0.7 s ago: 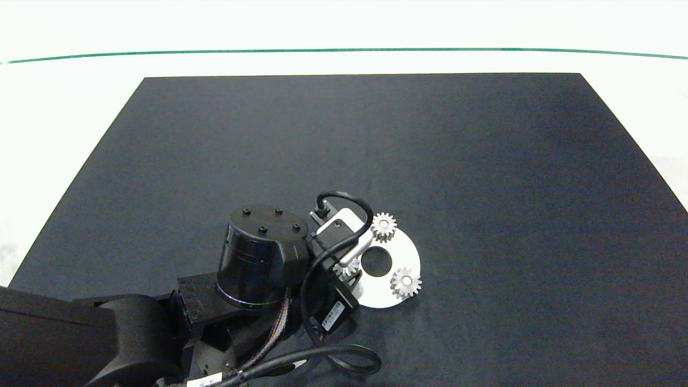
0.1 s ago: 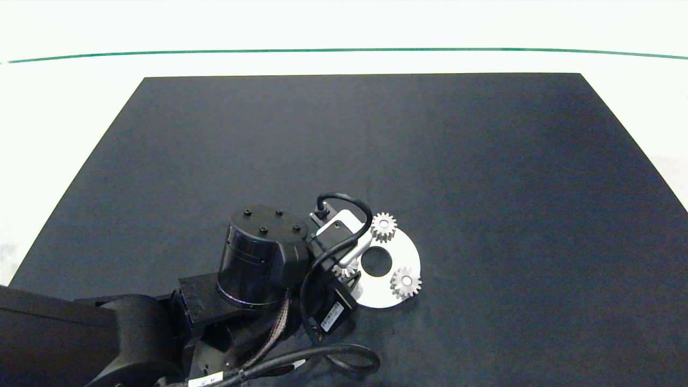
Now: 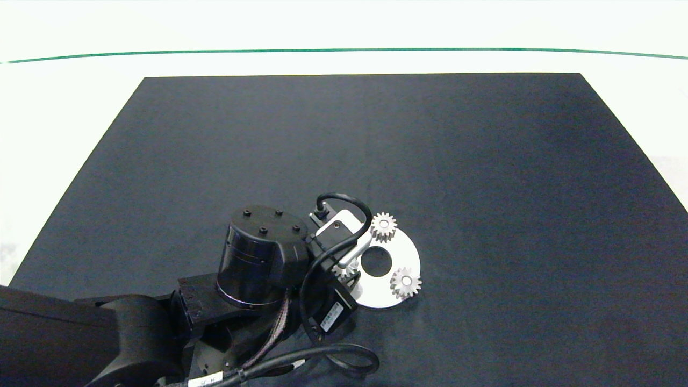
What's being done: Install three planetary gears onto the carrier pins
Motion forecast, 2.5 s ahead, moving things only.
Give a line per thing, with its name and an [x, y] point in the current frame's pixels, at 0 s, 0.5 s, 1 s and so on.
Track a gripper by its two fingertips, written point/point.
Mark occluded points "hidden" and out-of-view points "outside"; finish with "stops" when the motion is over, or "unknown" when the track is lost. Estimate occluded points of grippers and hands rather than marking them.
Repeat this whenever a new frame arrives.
robot's left gripper: [342, 260]/[347, 266] [325, 239]/[370, 290] [325, 240]/[370, 292] [304, 223]/[351, 274] [148, 175]/[217, 219] outside

